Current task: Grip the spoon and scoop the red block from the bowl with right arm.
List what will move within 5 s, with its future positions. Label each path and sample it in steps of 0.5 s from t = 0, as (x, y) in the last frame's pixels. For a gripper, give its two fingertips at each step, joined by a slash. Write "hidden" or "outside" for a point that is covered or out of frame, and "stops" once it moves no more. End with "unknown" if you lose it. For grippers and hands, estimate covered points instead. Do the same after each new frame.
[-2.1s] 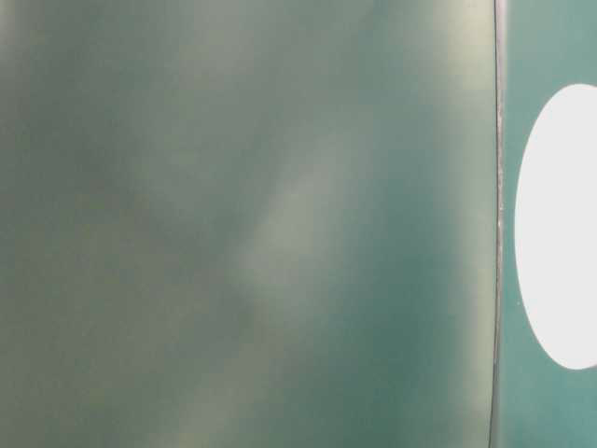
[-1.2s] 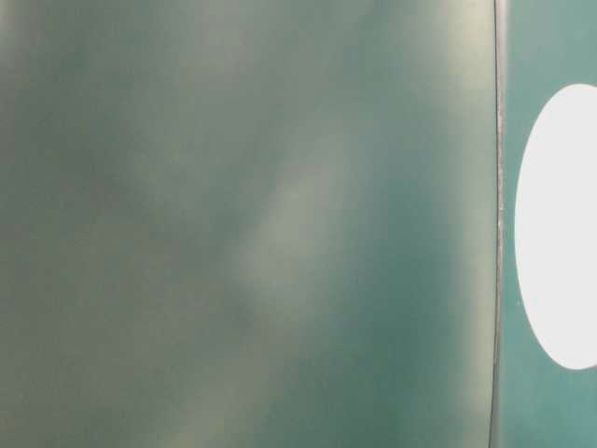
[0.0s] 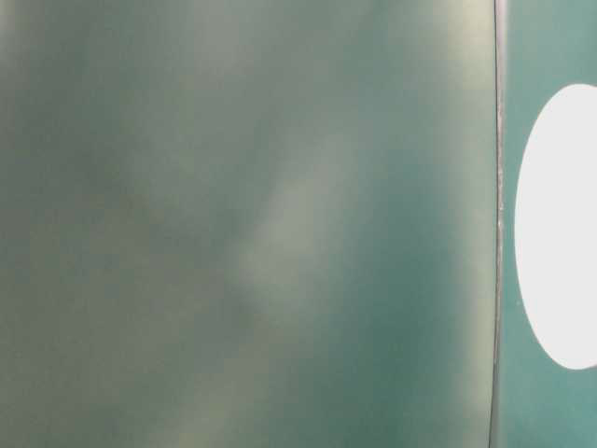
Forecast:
red plastic spoon: hidden hidden hidden (428, 34) (432, 60) (466, 83) (504, 95) (535, 105) (559, 119) (573, 150) (570, 189)
black robot gripper: outside outside outside outside (377, 11)/(382, 6) (409, 46)/(414, 34) (445, 69)/(449, 58) (481, 86)/(484, 76) (509, 102)/(511, 93) (524, 130)/(527, 121) (524, 169)/(527, 160)

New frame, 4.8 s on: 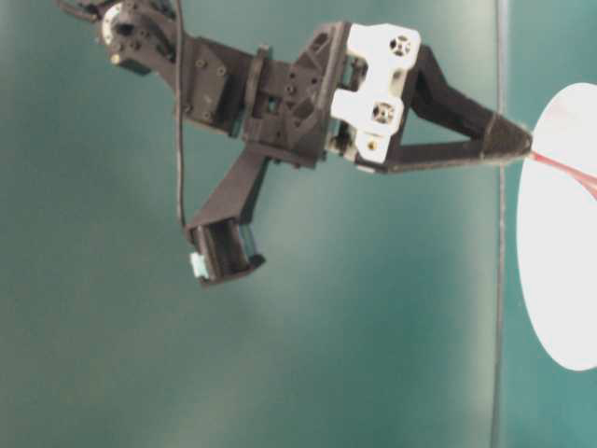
red plastic spoon: (578, 175) (559, 205) (557, 213) (562, 198) (550, 190) (534, 175) (524, 153) (488, 161) (424, 175) (367, 173) (349, 170)
small orange-red block: hidden hidden hidden hidden (581, 290) (567, 270) (544, 238) (499, 241) (431, 255) (374, 254) (356, 251)
black robot gripper: (528, 154)/(532, 146) (518, 188)/(521, 178) (515, 194)/(518, 185) (520, 176)/(524, 167) (510, 163)/(514, 153) (496, 140)/(503, 131) (489, 109)/(496, 101) (454, 112)/(461, 104) (390, 123)/(398, 115) (333, 118)/(343, 111) (315, 115)/(326, 108)

